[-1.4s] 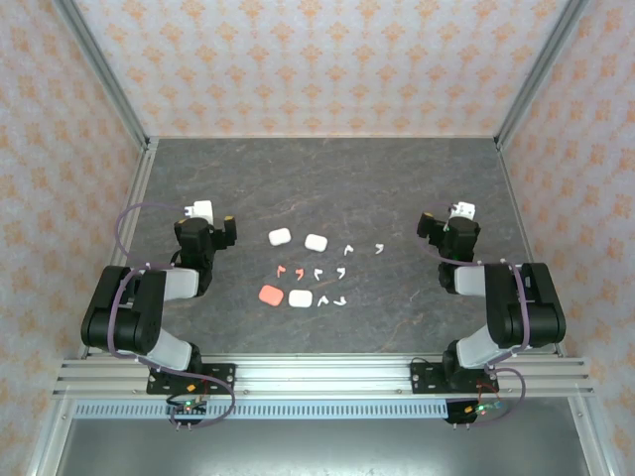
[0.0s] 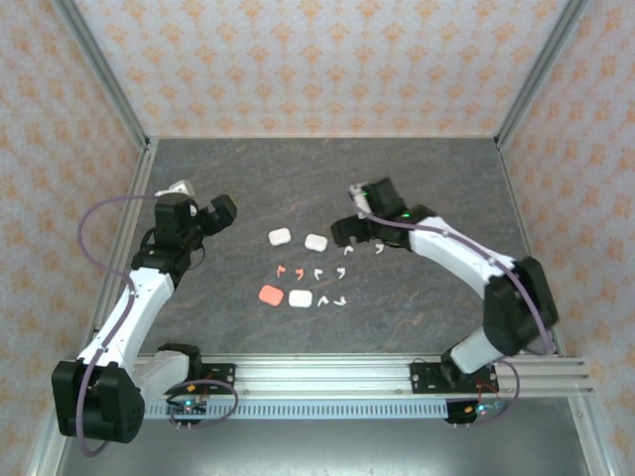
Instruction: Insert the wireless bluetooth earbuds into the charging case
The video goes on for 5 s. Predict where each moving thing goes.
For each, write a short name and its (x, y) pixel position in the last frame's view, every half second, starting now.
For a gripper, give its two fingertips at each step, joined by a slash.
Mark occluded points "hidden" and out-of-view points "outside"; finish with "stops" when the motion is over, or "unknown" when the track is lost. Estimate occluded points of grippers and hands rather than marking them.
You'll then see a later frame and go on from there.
white charging case: (316, 243) hidden hidden hidden hidden (324, 218) (323, 213) (323, 213) (323, 214) stops
robot's left gripper: (196, 218)/(227, 202) (198, 221)/(227, 204) (197, 224)/(227, 207) (197, 225)/(226, 208) (198, 224)/(228, 208) (236, 211)/(259, 203) (285, 210)/(302, 210) (312, 216)/(325, 219) (323, 219)/(328, 221) (321, 217)/(324, 219) (321, 223)/(324, 227)
robot's right gripper: (339, 232)/(370, 221) (301, 244)/(327, 228) (298, 253)/(319, 236) (307, 256)/(323, 241) (309, 255)/(319, 245) (327, 229)/(336, 218) (327, 223)/(335, 209) (325, 225)/(333, 210) (326, 226)/(333, 211) (328, 239)/(347, 206) (337, 224)/(353, 200)

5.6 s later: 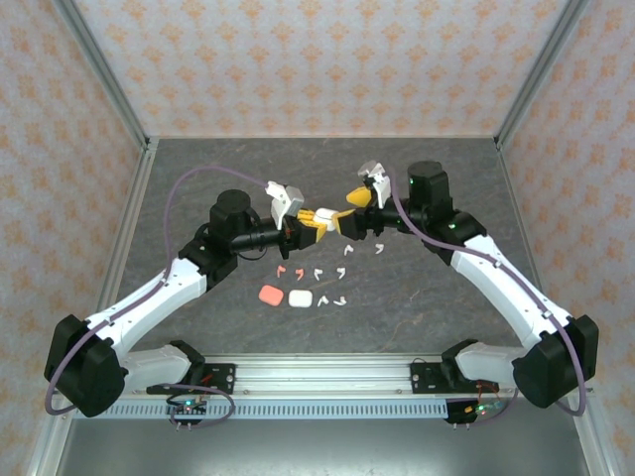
white charging case: (325, 219) (325, 222) (317, 234) (316, 236) (316, 236) (316, 236) (319, 233) (327, 229) (333, 229) stops
white earbud: (348, 250) (348, 250) (348, 250) (348, 250) (348, 250) (346, 251) (355, 238) (352, 217) (336, 224) (333, 225) (329, 227)
robot's left gripper: (323, 222)/(326, 226) (321, 227)/(324, 232) (311, 238)/(314, 243) (312, 240)/(314, 246) (312, 241)/(314, 246) (312, 241)/(314, 247) (314, 235)/(317, 241) (325, 235)/(327, 240) (331, 234)/(333, 239) stops
robot's right gripper: (334, 217)/(348, 199) (337, 207)/(353, 189) (355, 223)/(368, 220) (345, 244)/(356, 242) (341, 247)/(351, 244) (346, 248)/(350, 247) (356, 232)/(360, 231) (360, 207)/(364, 204) (336, 219)/(339, 216) (333, 220)/(336, 217) (327, 227)/(332, 221)

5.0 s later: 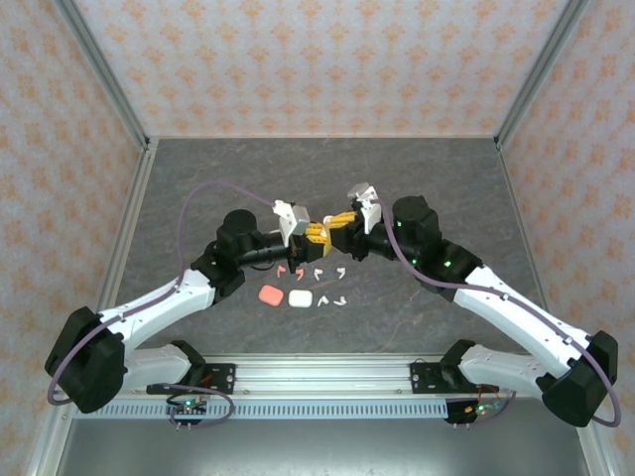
white earbud: hidden (379, 248) (379, 248) (379, 248) (379, 248) (378, 238) (376, 222) (373, 206) (355, 209) (343, 213) (341, 216)
robot's right gripper: (326, 227)/(332, 221) (336, 207)/(351, 196) (378, 224)/(394, 227) (378, 245)/(390, 248) (375, 242)/(386, 244) (377, 243)/(384, 244) (376, 241)/(381, 241) (376, 200)/(381, 198) (353, 207)/(357, 202) (347, 206)/(351, 202) (345, 211)/(349, 207)

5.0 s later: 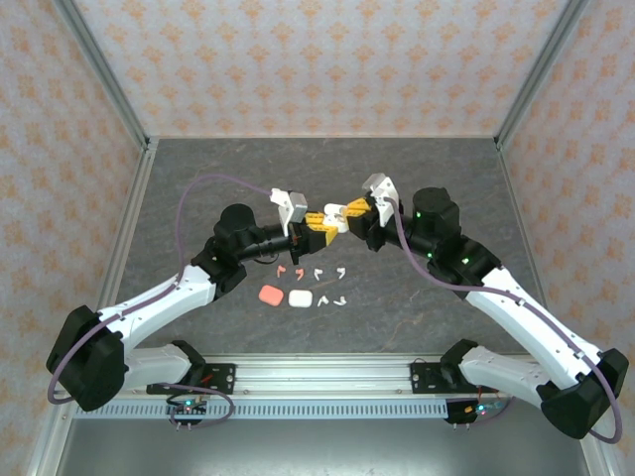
white charging case: (336, 218) (336, 218) (336, 217) (336, 217) (337, 216) (341, 217) (344, 217) (347, 218) (346, 224) (346, 229) (345, 232)
robot's left gripper: (334, 223)/(336, 228) (335, 222)/(337, 227) (335, 221)/(337, 226) (335, 221)/(337, 226) (335, 222)/(337, 226) (335, 223)/(337, 228) (334, 224)/(336, 228) (347, 222)/(350, 223) (347, 231)/(351, 231) (338, 234)/(351, 233) (311, 207)/(332, 204)
robot's right gripper: (345, 211)/(349, 207) (345, 215)/(348, 211) (342, 217)/(353, 204) (342, 207)/(364, 188) (332, 221)/(344, 206) (334, 222)/(344, 206) (347, 210)/(372, 195) (382, 201)/(418, 203) (385, 203)/(421, 207) (386, 206)/(422, 210) (357, 239)/(390, 231)

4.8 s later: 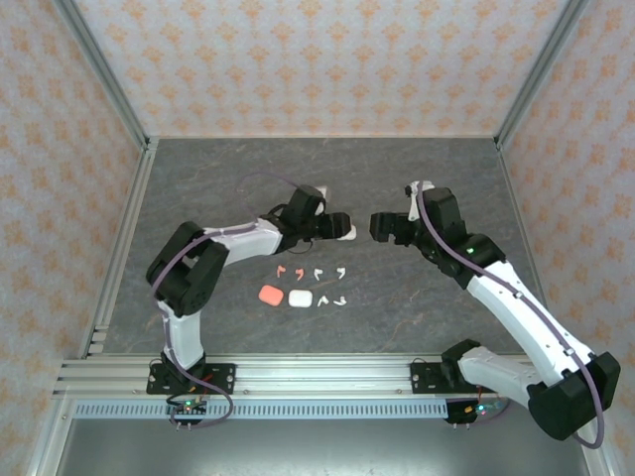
white charging case: (301, 298) hidden hidden hidden hidden (317, 249) (322, 232) (322, 229) hidden hidden (322, 235)
robot's left gripper: (328, 226)/(347, 224) (263, 202)/(285, 195) (226, 213)/(246, 201) (225, 214)/(245, 202) (225, 217)/(246, 205) (251, 213)/(268, 209) (296, 215)/(307, 222) (317, 225)/(324, 232) (323, 227)/(325, 229) (321, 228)/(323, 232) (320, 236)/(322, 241)
robot's right gripper: (377, 219)/(413, 218) (322, 275)/(347, 258) (292, 306)/(307, 281) (298, 311)/(309, 290) (305, 308)/(311, 294) (324, 249)/(333, 235) (326, 235)/(335, 220) (324, 234)/(333, 218) (324, 234)/(334, 217) (336, 240)/(359, 205) (330, 237)/(348, 209)

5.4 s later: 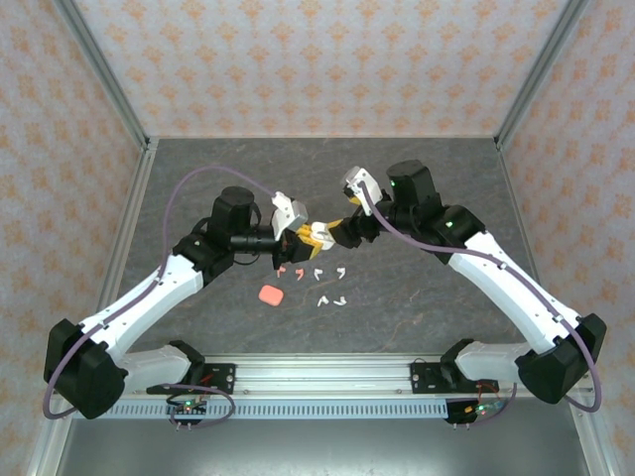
white charging case: (321, 236) (314, 241) (307, 244) (302, 245) (301, 244) (301, 244) (301, 244) (315, 241) stops
white earbud: (317, 274) (317, 274) (317, 274) (317, 274) (317, 274) hidden hidden (344, 218) (319, 231) (315, 234) (313, 237)
robot's left gripper: (320, 239)/(322, 244) (313, 242)/(315, 248) (302, 249)/(304, 256) (299, 249)/(301, 256) (298, 247)/(301, 254) (298, 248)/(300, 254) (298, 247)/(301, 254) (312, 244)/(315, 250) (318, 244)/(320, 250) stops
robot's right gripper: (330, 226)/(349, 200) (348, 233)/(366, 217) (334, 266)/(346, 261) (309, 265)/(320, 260) (309, 274)/(318, 268) (313, 273)/(319, 269) (328, 260)/(333, 258) (346, 213)/(352, 210) (322, 225)/(327, 221) (316, 227)/(321, 224) (314, 233)/(318, 230)

